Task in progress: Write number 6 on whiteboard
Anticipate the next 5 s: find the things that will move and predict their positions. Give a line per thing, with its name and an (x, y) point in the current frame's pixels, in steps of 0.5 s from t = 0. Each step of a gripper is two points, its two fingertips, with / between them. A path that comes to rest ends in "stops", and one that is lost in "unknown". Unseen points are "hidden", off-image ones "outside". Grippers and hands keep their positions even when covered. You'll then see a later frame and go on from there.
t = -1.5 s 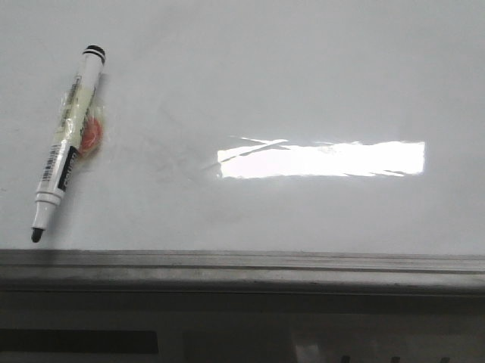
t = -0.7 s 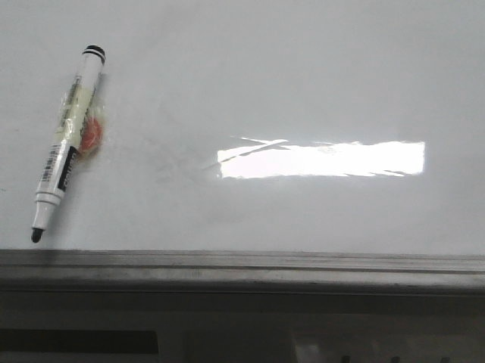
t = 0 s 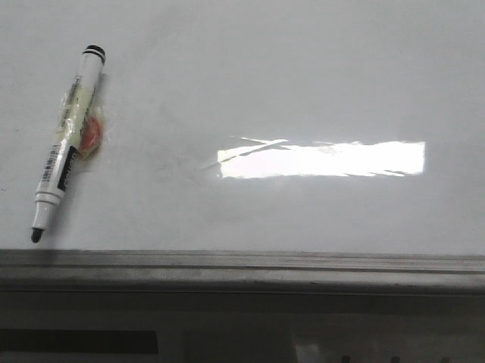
white marker with taped red magnet: (67, 143) (67, 143) (67, 143) (67, 143) (67, 143) (67, 143) (71, 145) (92, 157) (119, 145) (150, 118) (148, 120)
left gripper: outside outside outside outside outside (22, 134)/(8, 119) (88, 171)/(46, 160) (101, 185)/(70, 174) (125, 180)/(98, 162) (156, 162)/(129, 134) (157, 167)/(126, 137)
right gripper: outside outside outside outside outside outside outside outside outside (210, 61)/(239, 57) (164, 53)/(197, 51)

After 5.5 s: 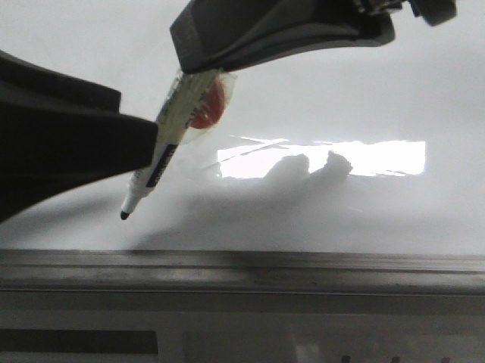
white marker with taped red magnet: (177, 116) (215, 43) (207, 0) (177, 41) (128, 98) (86, 71) (67, 67) (52, 107) (58, 117) stops
left gripper: (152, 144)/(117, 110) (70, 88)/(44, 66) (20, 55)/(0, 39) (27, 58)/(0, 42) (102, 139)/(67, 98) (99, 145)/(62, 115) (85, 141)/(44, 121) (75, 167)/(30, 147) (66, 120)/(13, 110) (27, 44)/(0, 67) outside
right gripper: (180, 51)/(214, 50) (224, 19)/(254, 19) (219, 0)/(247, 0) (182, 0)/(211, 0) (124, 34)/(165, 35) (87, 0)/(133, 0) (50, 0)/(174, 13) (71, 0)/(187, 17) (68, 1)/(180, 13) (75, 2)/(177, 1) (385, 31)/(434, 19)

